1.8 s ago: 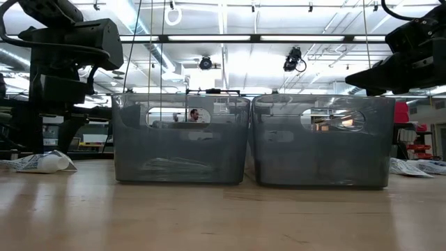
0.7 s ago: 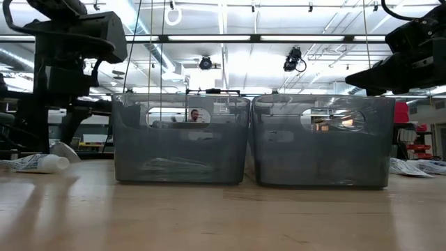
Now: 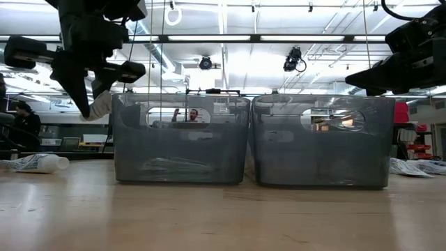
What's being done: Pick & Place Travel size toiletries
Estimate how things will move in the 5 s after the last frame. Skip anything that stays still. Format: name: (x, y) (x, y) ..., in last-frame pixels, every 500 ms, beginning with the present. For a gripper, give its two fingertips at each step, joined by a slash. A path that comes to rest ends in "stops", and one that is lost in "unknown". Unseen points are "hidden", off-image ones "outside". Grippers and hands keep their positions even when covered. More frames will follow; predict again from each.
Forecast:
white tube with printed label: (98, 107) (130, 79) (153, 60) (175, 50) (206, 40) (228, 40) (269, 27) (297, 32) (301, 55) (304, 95) (322, 171)
robot's left gripper: (100, 117)/(88, 117) (126, 93)/(115, 93) (149, 74)/(140, 73) (165, 71)/(158, 70) (196, 52)/(190, 50) (213, 55)/(209, 53) (264, 40)/(263, 38) (288, 39)/(288, 36) (292, 92)/(293, 91) stops

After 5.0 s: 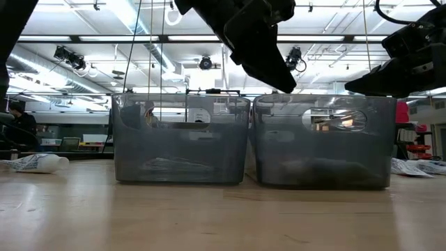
white and red toothpaste tube: (34, 164) (34, 164) (34, 164) (34, 164) (34, 164) (34, 164) (34, 164) (34, 164) (34, 164) (35, 164) (47, 157)
robot's left gripper: (292, 91)/(294, 88) (282, 49)/(282, 39) (273, 36)/(271, 21) (211, 46)/(201, 33) (157, 67)/(141, 59) (110, 116)/(87, 111) (63, 149)/(31, 148) (49, 160)/(5, 163) (57, 164)/(16, 169) (57, 164)/(23, 169) (57, 164)/(41, 167)

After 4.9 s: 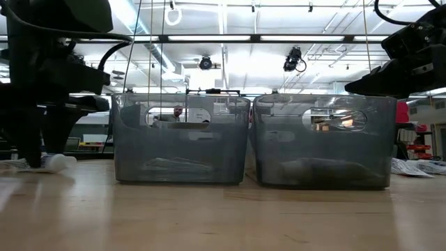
white and red toothpaste tube: (40, 164) (71, 129) (102, 95) (133, 61) (175, 59) (202, 60) (210, 67) (235, 72) (275, 71) (283, 91) (290, 120)
robot's left gripper: (53, 165)/(35, 167) (67, 159)/(51, 162) (96, 110)/(84, 108) (144, 62)/(136, 60) (192, 54)/(188, 52) (208, 59)/(207, 57) (214, 60)/(213, 59) (233, 75)/(232, 74) (277, 68)/(277, 66) (285, 92)/(285, 92) (285, 93)/(286, 90)

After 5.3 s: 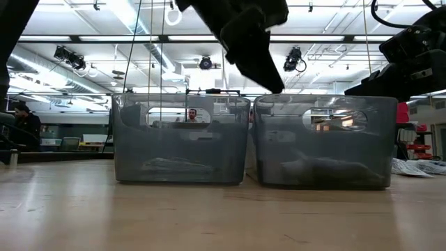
robot's left gripper: (280, 93)/(282, 91) (257, 72)/(252, 67) (235, 73)/(225, 69) (178, 74)/(155, 68) (112, 85)/(73, 77) (60, 107)/(10, 97) (21, 134)/outside outside outside outside outside

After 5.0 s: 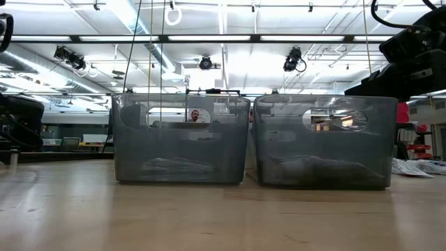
slim white toothpaste tube: hidden hidden hidden hidden hidden (54, 119) (88, 107) (148, 87) (196, 70) (235, 75) (253, 81)
robot's left gripper: outside outside outside outside outside (26, 131)/(16, 130) (103, 98)/(98, 98) (161, 80)/(158, 80) (209, 60)/(207, 61) (251, 60)/(249, 61) (272, 56)/(270, 58)

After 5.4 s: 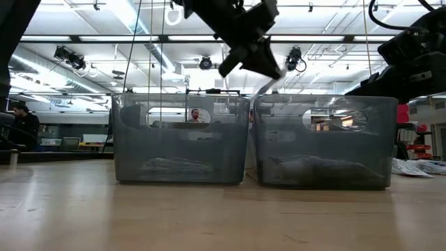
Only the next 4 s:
slim white toothpaste tube: (267, 86) (277, 79) (275, 102) (273, 106) (272, 109) (280, 132) (291, 159) (293, 165) (293, 165)
robot's left gripper: (279, 76)/(278, 78) (286, 70)/(286, 72) (289, 86)/(289, 88) (284, 95)/(284, 96) (284, 95)/(284, 96) (285, 93)/(283, 99) (279, 95)/(278, 99) (274, 89)/(274, 89) (261, 57)/(261, 57)

